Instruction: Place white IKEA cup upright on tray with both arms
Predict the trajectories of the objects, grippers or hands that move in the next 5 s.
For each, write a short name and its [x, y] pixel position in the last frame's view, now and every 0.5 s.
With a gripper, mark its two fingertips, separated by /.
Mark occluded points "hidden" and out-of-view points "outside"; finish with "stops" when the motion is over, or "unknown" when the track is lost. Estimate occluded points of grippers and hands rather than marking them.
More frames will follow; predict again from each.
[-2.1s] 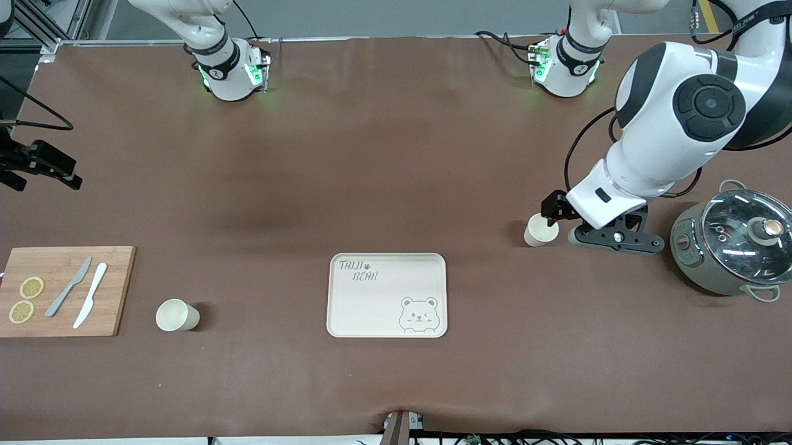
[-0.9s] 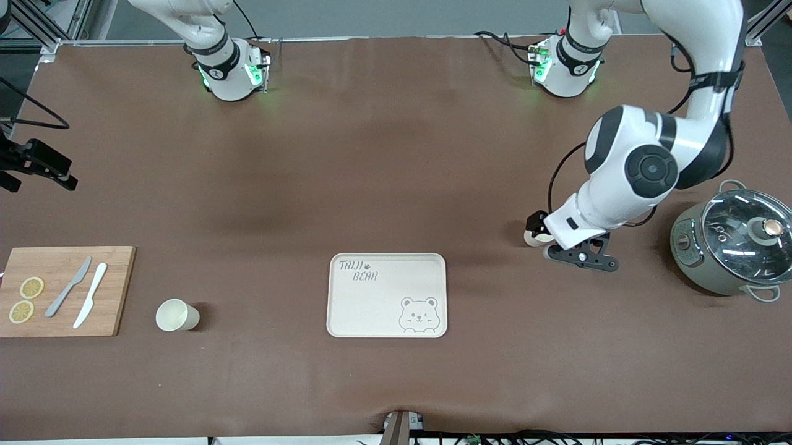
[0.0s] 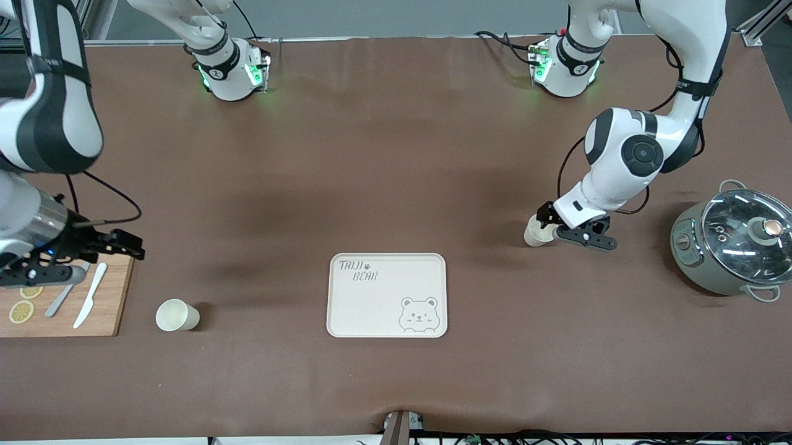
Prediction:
white cup: [541, 230] [541, 230] [541, 230] [541, 230] [541, 232] [532, 241] [501, 257] [449, 273] [425, 283] [419, 287] [417, 290]
white cup: [177, 315] [177, 315] [177, 315] [177, 315] [177, 315] [177, 315] [177, 316] [179, 320] [184, 324] [206, 326] [243, 321]
robot's left gripper: [543, 227]/[578, 235] [544, 227]/[578, 236] [541, 231]/[574, 239] [542, 232]/[570, 240] [553, 238]/[557, 239] [553, 248]/[554, 248] [519, 260]/[520, 260] [455, 277]/[456, 277] [439, 287]/[441, 287] [429, 289]/[430, 289] [426, 294]/[443, 292]
robot's right gripper: [100, 259]/[142, 256] [138, 287]/[175, 285] [154, 314]/[191, 310] [162, 320]/[198, 316] [167, 320]/[202, 315] [178, 322]/[199, 318] [184, 321]/[195, 320] [187, 322]/[189, 322] [187, 325]/[188, 325] [212, 327]/[213, 327] [253, 322]/[254, 322]

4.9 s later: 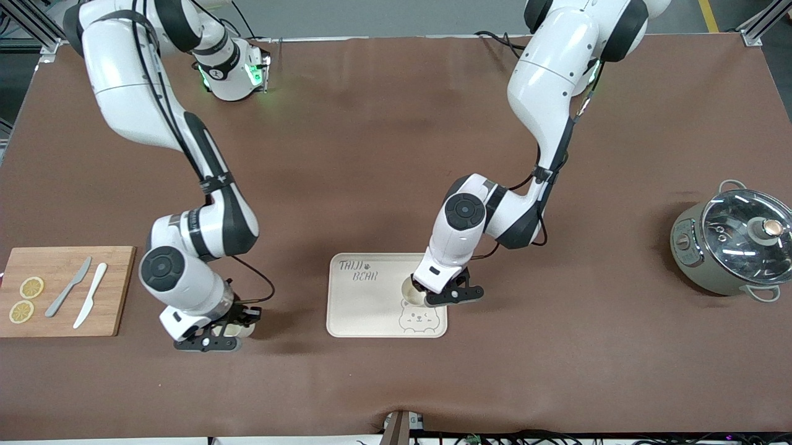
white cup: [236, 323] [272, 315] [303, 303] hidden hidden hidden hidden [349, 288] stops
robot's left gripper: [427, 293]/[439, 291] [441, 294]/[477, 289] [519, 298]/[561, 298] [569, 301]/[611, 306] [621, 253]/[667, 259] [636, 193]/[686, 202] [611, 170]/[664, 181] [611, 172]/[663, 183] [608, 175]/[660, 187] [607, 175]/[660, 186] [612, 175]/[667, 186]
robot's right gripper: [244, 323]/[246, 323] [280, 316]/[281, 316] [312, 308]/[313, 308] [343, 293]/[344, 293] [361, 287]/[362, 287] [356, 288]/[367, 287] [343, 293]/[378, 292] [317, 304]/[354, 306] [266, 316]/[304, 323] [194, 314]/[236, 318] [141, 292]/[183, 298]

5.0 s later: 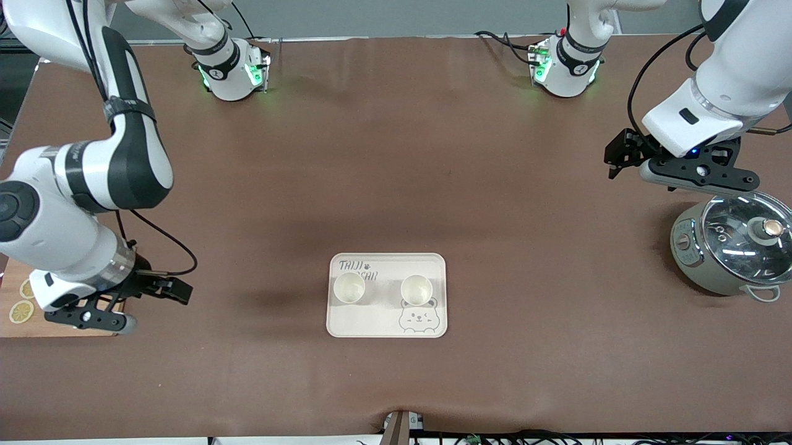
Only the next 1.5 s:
robot's right gripper: [142, 293]/[185, 299] [104, 266]/[148, 270] [71, 232]/[117, 234] [38, 201]/[88, 203]

